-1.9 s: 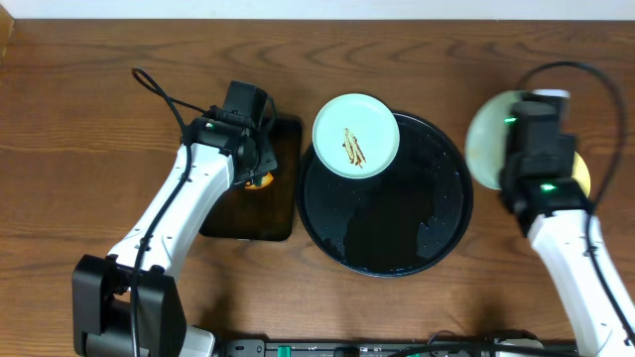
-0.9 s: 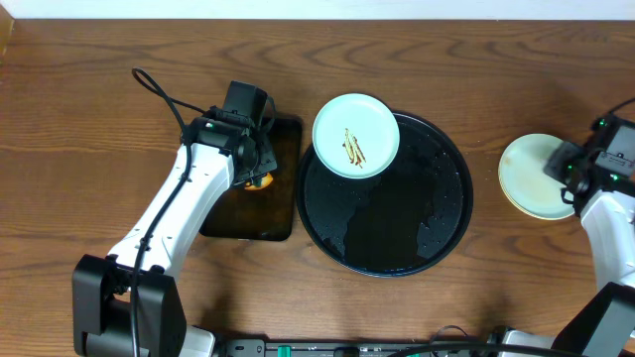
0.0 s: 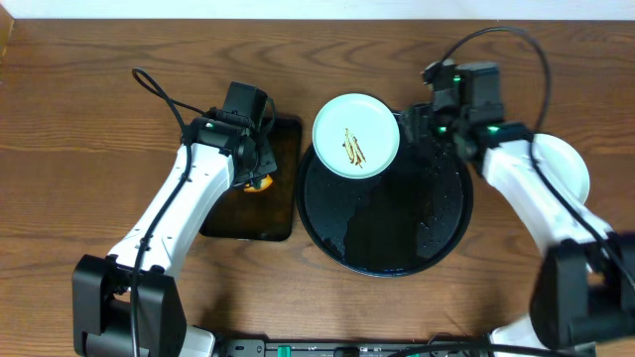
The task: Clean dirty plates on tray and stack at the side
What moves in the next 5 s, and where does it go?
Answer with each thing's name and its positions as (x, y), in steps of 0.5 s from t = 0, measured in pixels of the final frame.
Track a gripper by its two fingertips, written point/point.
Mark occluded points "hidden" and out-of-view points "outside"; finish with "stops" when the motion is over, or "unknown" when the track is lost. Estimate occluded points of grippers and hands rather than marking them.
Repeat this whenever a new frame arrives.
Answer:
pale green plate: (355, 136) (355, 137) (364, 160) (367, 183) (366, 191) stops
yellow and green sponge: (258, 176) (258, 176) (264, 173) (309, 173) (361, 189) (379, 201) (364, 197) (333, 181) (296, 163) (265, 166) (246, 177)
robot's left gripper: (249, 170)/(251, 169) (249, 170)/(251, 169) (250, 170)/(252, 169) (307, 162)/(309, 162) (362, 188)/(364, 188) (378, 200)/(380, 199) (351, 196)/(353, 195) (331, 171)/(333, 171) (283, 156)/(285, 155) (261, 168)/(262, 167) (241, 179)/(242, 178)
robot's right gripper: (402, 114)/(426, 110) (388, 134)/(405, 132) (398, 155)/(398, 155) (409, 181)/(409, 181) (407, 184)/(407, 184) (408, 186)/(408, 186) stops

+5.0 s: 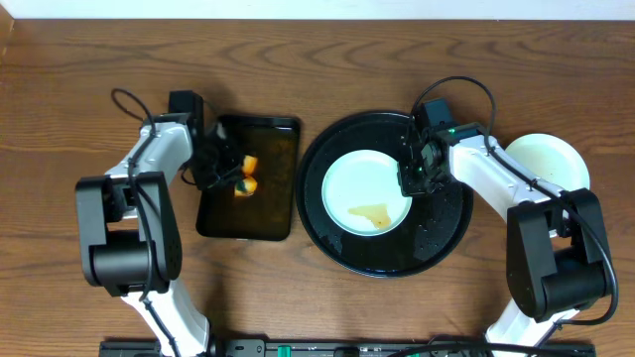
pale green plate: (366, 192) (367, 192) (367, 192) (367, 192) (367, 192) (367, 192) (367, 192) (367, 192) (367, 192) (378, 175) (389, 158)
yellow and green sponge: (246, 177) (258, 182) (268, 181) (266, 182) (255, 180) stops
robot's left gripper: (241, 179)/(242, 178) (251, 181)/(253, 181) (264, 180)/(266, 180) (261, 183)/(263, 182) (234, 169)/(246, 167) (232, 178)/(251, 175) (246, 177)/(247, 177) (235, 175)/(258, 174) (229, 173)/(256, 170) stops
robot's right gripper: (409, 189)/(411, 189) (409, 189)/(411, 189) (410, 189)/(411, 189) (410, 189)/(411, 189) (409, 188)/(412, 187) (409, 188)/(412, 188) (410, 189)/(412, 188) (407, 185)/(415, 184) (405, 188)/(408, 188) (412, 172)/(412, 172) (443, 136)/(443, 136)

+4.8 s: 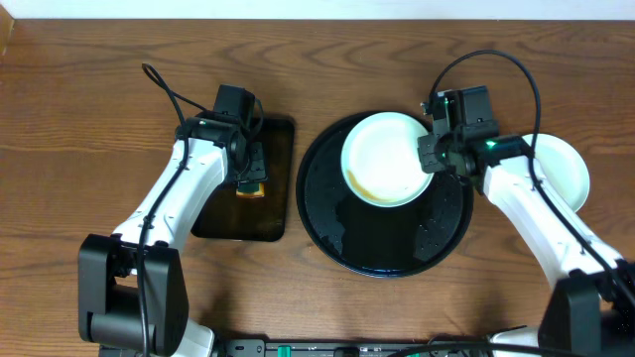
pale green plate: (388, 160) (390, 154) (392, 148) (412, 142) (435, 136) (521, 134) (538, 147) (536, 158) (540, 167) (545, 176) (545, 176)
robot's left gripper: (228, 175)/(256, 172) (229, 175)/(256, 172) (229, 175)/(256, 171) (229, 175)/(257, 171) (229, 175)/(257, 171) (229, 175)/(257, 171) (229, 175)/(257, 171) (226, 170)/(255, 166) (220, 163)/(249, 158) (203, 188)/(242, 178) (186, 203)/(225, 190)
robot's right gripper: (432, 144)/(432, 144) (454, 125)/(454, 125) (426, 129)/(426, 129) (430, 122)/(430, 122) (465, 126)/(465, 126) (581, 142)/(581, 142) (592, 164)/(598, 168) (544, 134)/(562, 142) (521, 152)/(521, 152) (489, 159)/(521, 168) (476, 168)/(531, 173)

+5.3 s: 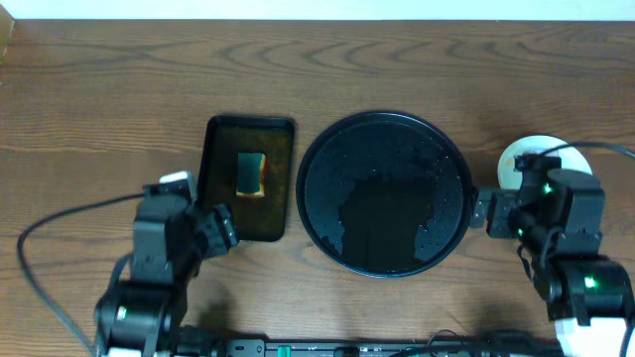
robot's left gripper: (184, 218)/(225, 208) (178, 219)/(221, 210) (178, 219)/(221, 210) (179, 220)/(221, 210) (179, 220)/(221, 211) (179, 220)/(221, 211) (179, 220)/(221, 211) (177, 224)/(220, 215) (172, 222)/(211, 212) (175, 205)/(216, 200) (177, 205)/(219, 202)
robot's right gripper: (474, 189)/(530, 192) (475, 201)/(531, 204) (477, 202)/(534, 205) (489, 177)/(552, 175) (467, 199)/(524, 196) (463, 204)/(518, 201) stops

